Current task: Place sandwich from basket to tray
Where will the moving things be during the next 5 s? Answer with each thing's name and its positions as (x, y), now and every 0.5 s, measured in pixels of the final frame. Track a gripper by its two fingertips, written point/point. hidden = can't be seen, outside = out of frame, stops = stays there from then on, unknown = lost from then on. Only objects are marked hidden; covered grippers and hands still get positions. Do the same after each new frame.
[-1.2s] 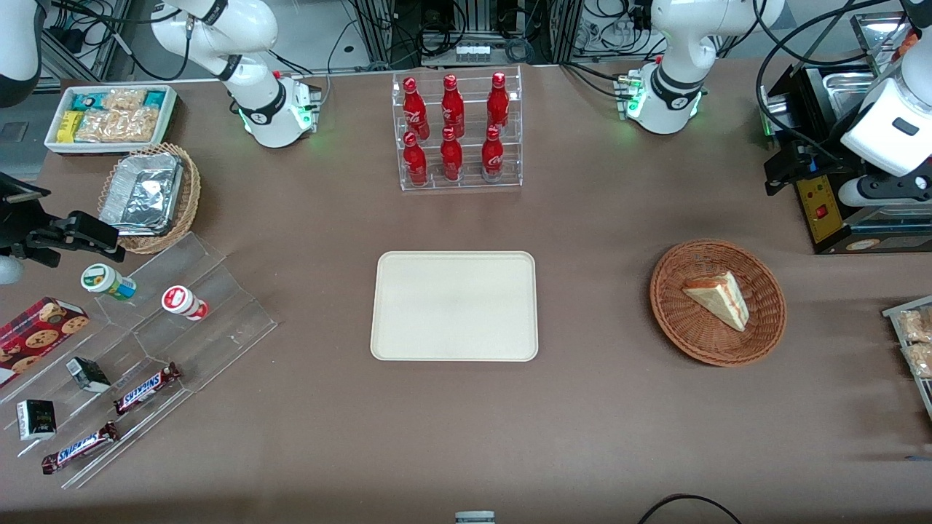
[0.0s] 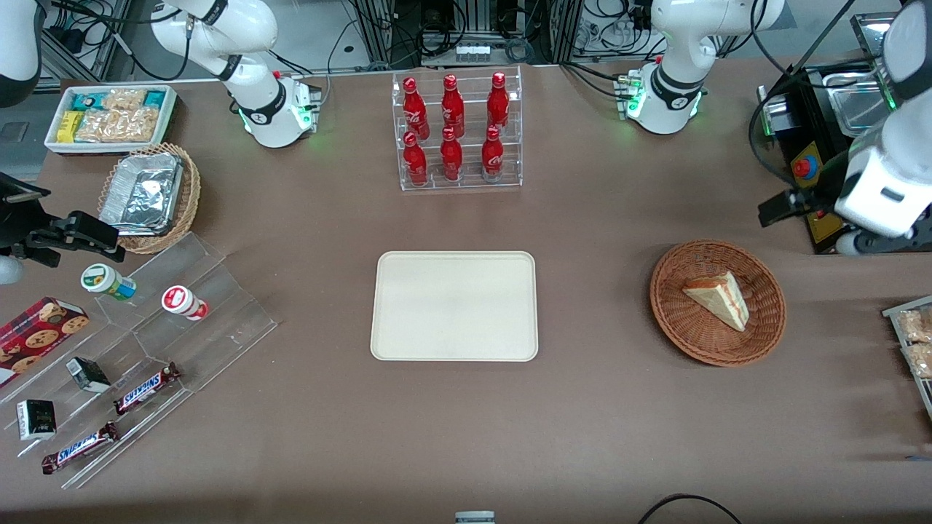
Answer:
triangular sandwich: (719, 298) (719, 298) (719, 298) (719, 298) (719, 298) (719, 298) (703, 304) (641, 313) (571, 318) (522, 314) (496, 306)
gripper: (764, 221)/(819, 208) (740, 272)/(785, 250) (739, 290)/(769, 262) (722, 308)/(744, 278) (713, 308)/(735, 278) (712, 303)/(725, 286) (717, 303)/(727, 292) (636, 305)/(650, 298) (565, 304)/(579, 300) (512, 303)/(527, 302) (491, 293)/(506, 293)

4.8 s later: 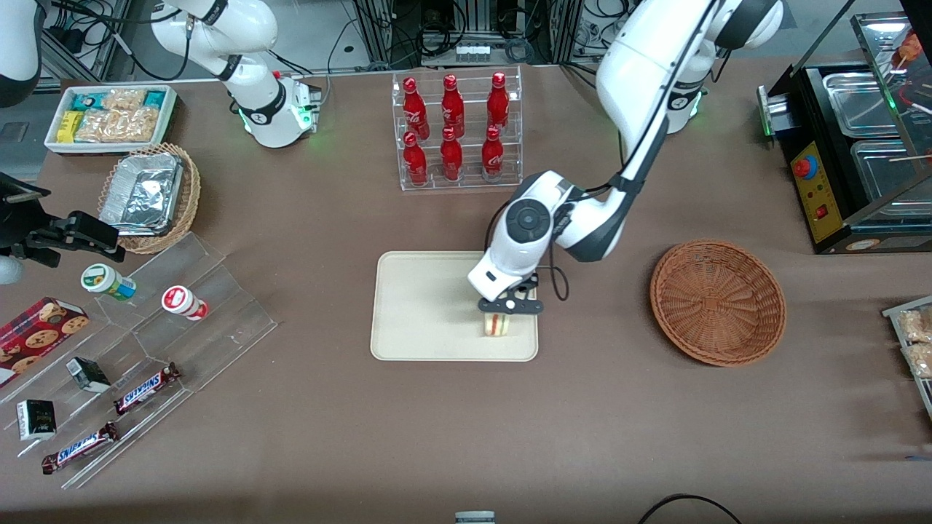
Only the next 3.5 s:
gripper: (492, 293)/(508, 293) (492, 294)/(509, 294) (480, 299)/(516, 299) (531, 308)/(574, 301) (624, 301)/(670, 292) (695, 277)/(744, 269) (751, 239)/(805, 229) (762, 217)/(821, 211)

